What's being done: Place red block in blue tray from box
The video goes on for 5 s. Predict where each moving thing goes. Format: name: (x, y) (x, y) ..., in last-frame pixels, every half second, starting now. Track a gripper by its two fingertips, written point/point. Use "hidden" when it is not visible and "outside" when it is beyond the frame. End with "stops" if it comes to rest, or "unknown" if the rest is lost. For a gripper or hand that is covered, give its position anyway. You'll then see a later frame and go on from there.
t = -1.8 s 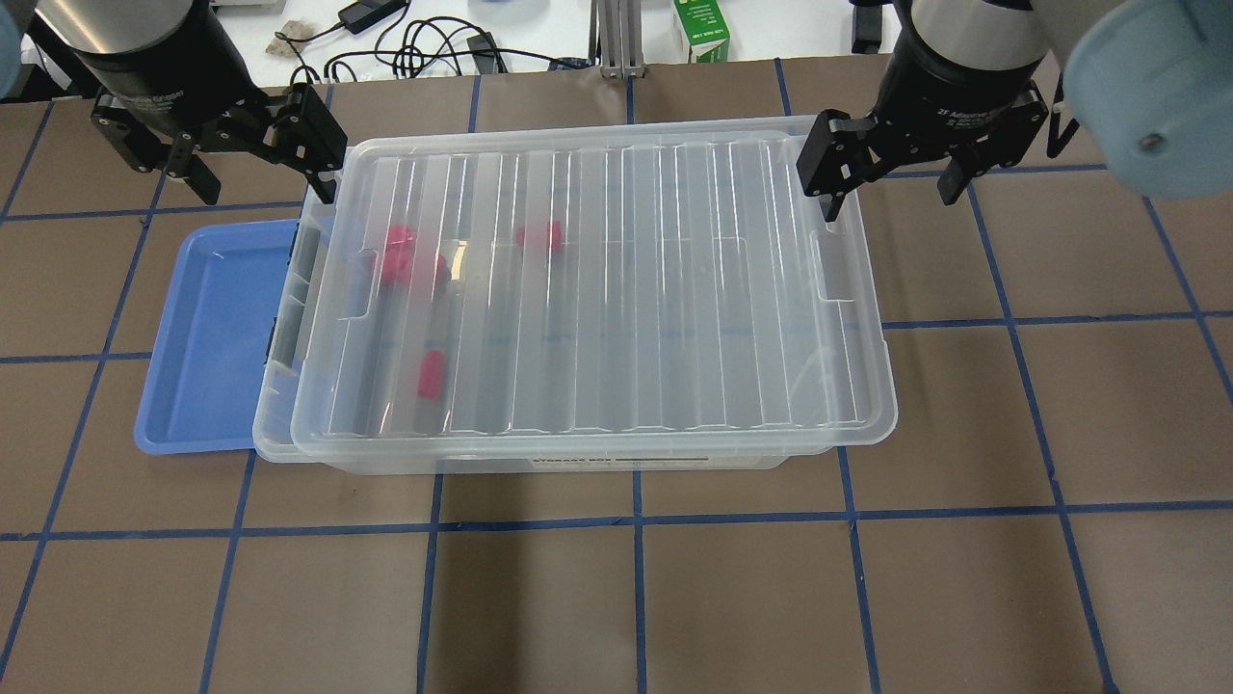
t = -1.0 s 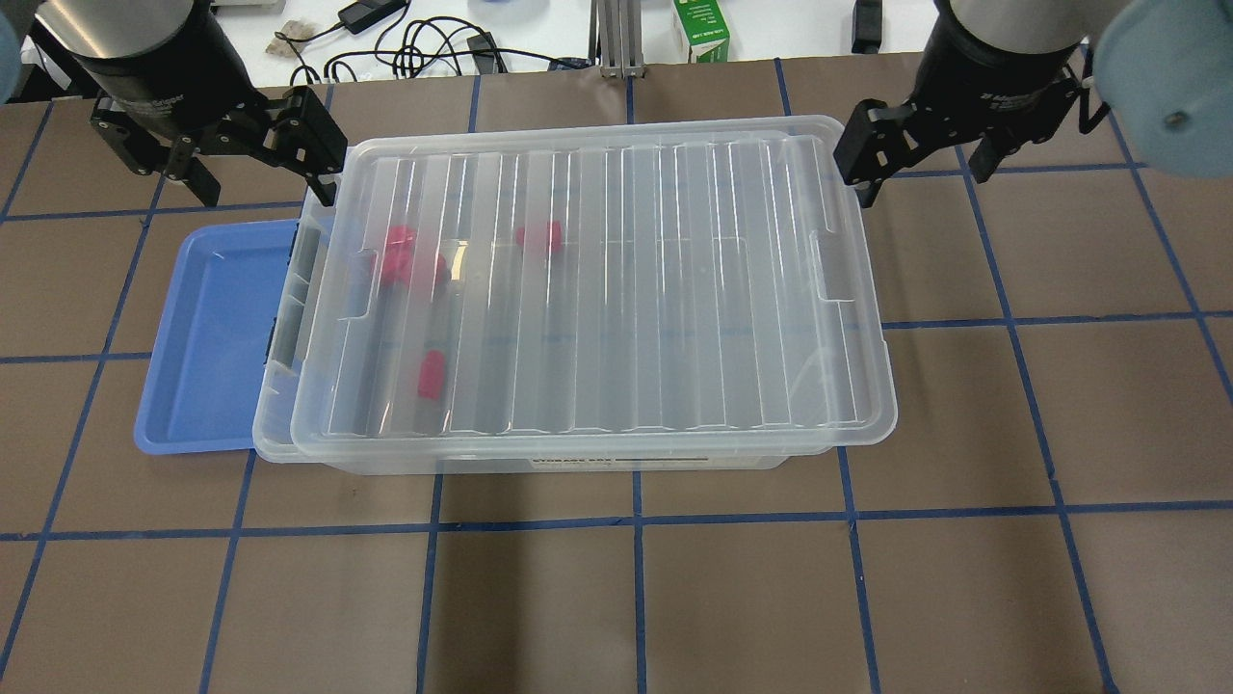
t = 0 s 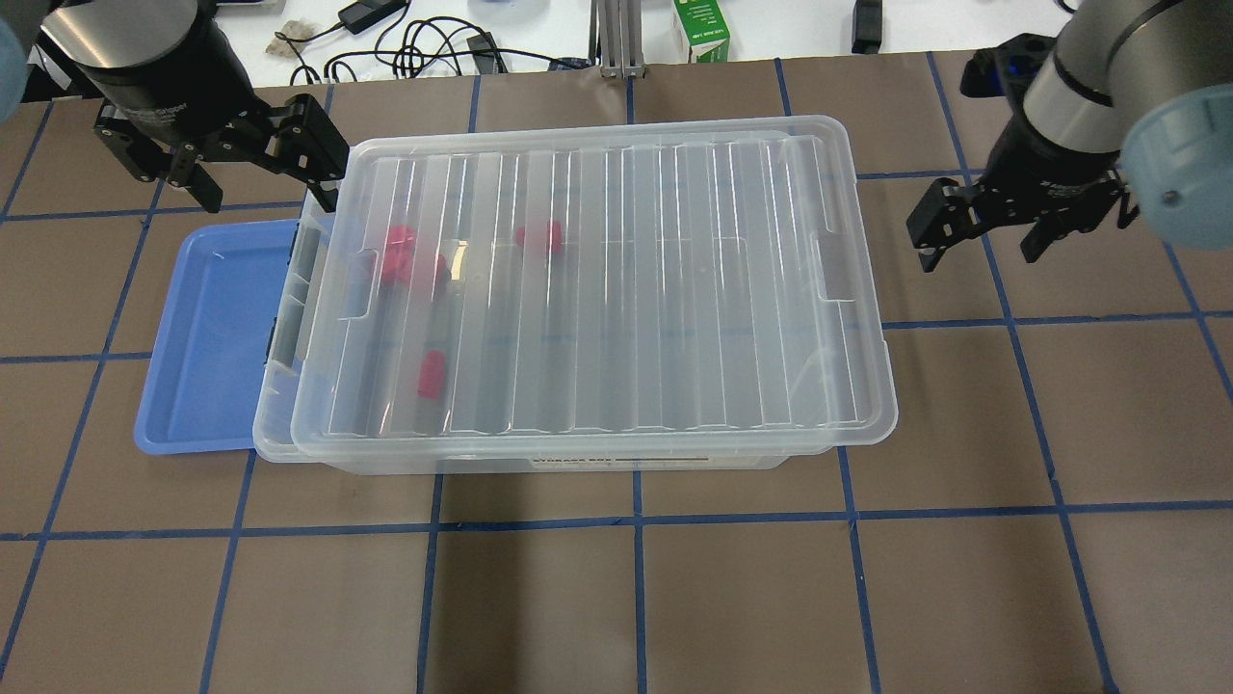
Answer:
clear plastic lid: (593, 283) (593, 283) (602, 282) (650, 276) (700, 273) (732, 272) (755, 272) stops
robot's left gripper: (226, 206)/(332, 206) (227, 206)/(333, 206) (233, 207)/(338, 208) (240, 210)/(345, 211) (241, 216)/(346, 217) (248, 229)/(352, 230) (254, 246)/(357, 248) (271, 258)/(369, 261) (327, 294)/(407, 304) (357, 326)/(430, 334) (365, 343)/(438, 346)
robot's right gripper: (927, 261)/(1020, 254) (859, 277)/(942, 268) (859, 271)/(939, 258) (914, 265)/(993, 250) (963, 260)/(1043, 242) (994, 260)/(1075, 241) (1017, 264)/(1098, 244) (1032, 230)/(1121, 210) (1047, 161)/(1156, 146) (849, 161)/(958, 154) (806, 166)/(912, 158)

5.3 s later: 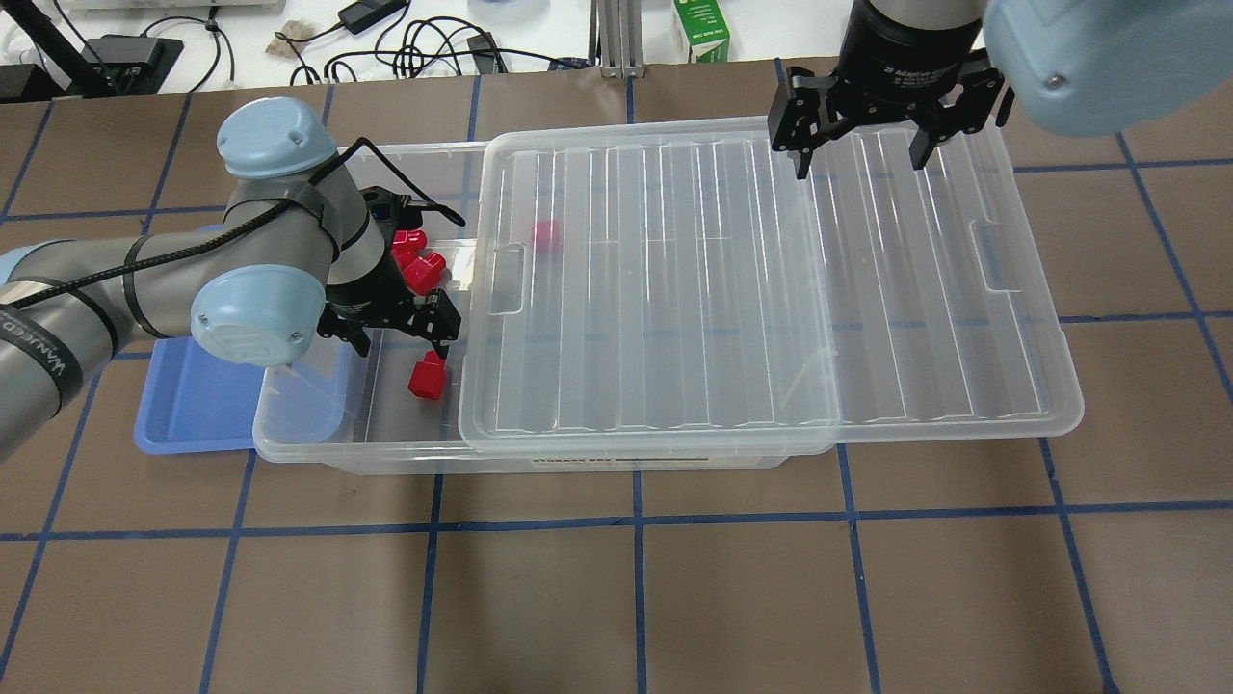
red block: (428, 376) (428, 376) (428, 376) (428, 376) (428, 376) (424, 376) (411, 357) (357, 281) (277, 275) (193, 301) (217, 324)
robot's left gripper: (369, 351)/(441, 353) (375, 365)/(446, 367) (381, 372)/(450, 373) (385, 382)/(452, 384) (390, 384)/(454, 387) (404, 384)/(445, 388) (406, 372)/(431, 373) (360, 292)/(388, 293) (231, 263)/(261, 261) (187, 313)/(209, 311) (214, 334)/(235, 334)
robot's right gripper: (805, 168)/(911, 160) (805, 169)/(911, 161) (805, 169)/(911, 161) (805, 169)/(911, 162) (805, 169)/(910, 162) (805, 169)/(910, 162) (807, 169)/(912, 161) (834, 162)/(938, 148) (1062, 148)/(1164, 125) (1128, 216)/(1220, 196) (1073, 259)/(1156, 244)

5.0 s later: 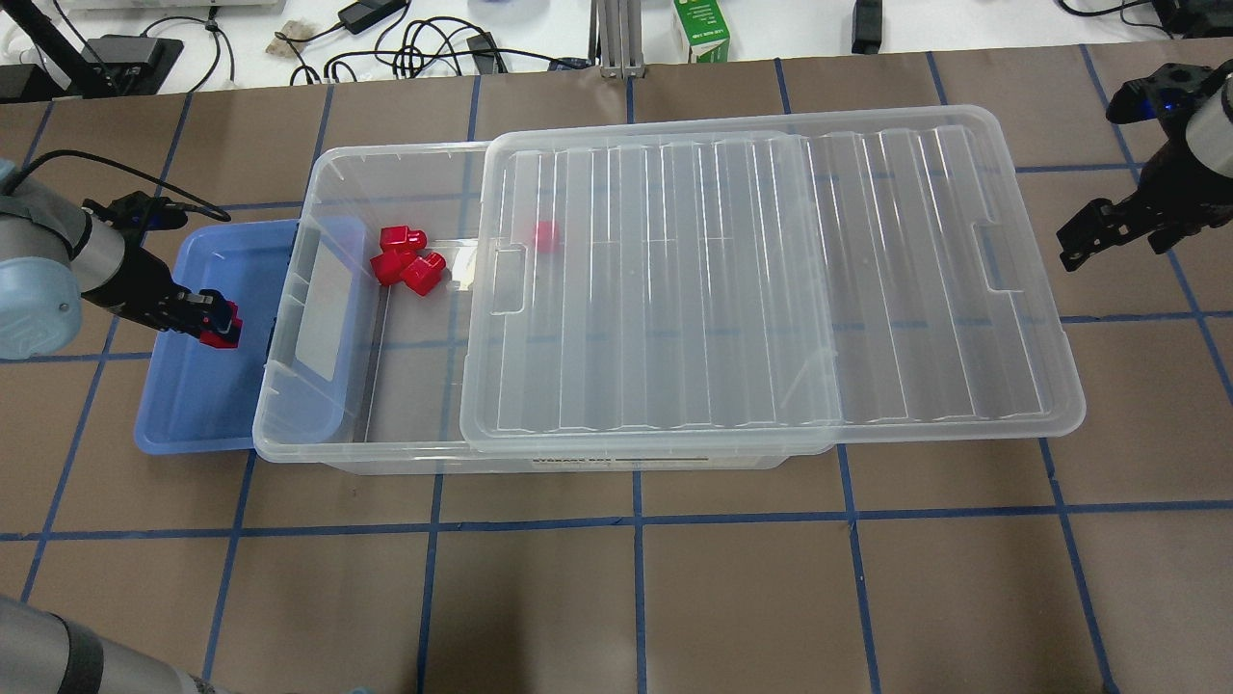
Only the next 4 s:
clear plastic lid: (759, 272) (724, 273) (642, 276) (587, 281) (562, 286) stops
red block: (220, 326) (226, 336) (239, 345) stops
robot's left gripper: (213, 335)/(235, 335) (211, 341)/(233, 342) (161, 296)/(223, 299) (139, 231)/(214, 238) (233, 207)/(322, 215) (288, 215)/(382, 224) stops
robot's right gripper: (1071, 260)/(1154, 245) (1029, 256)/(1114, 250) (929, 255)/(1013, 253) (870, 260)/(952, 258) (845, 266)/(926, 261) (846, 230)/(932, 222) (817, 177)/(918, 162) stops

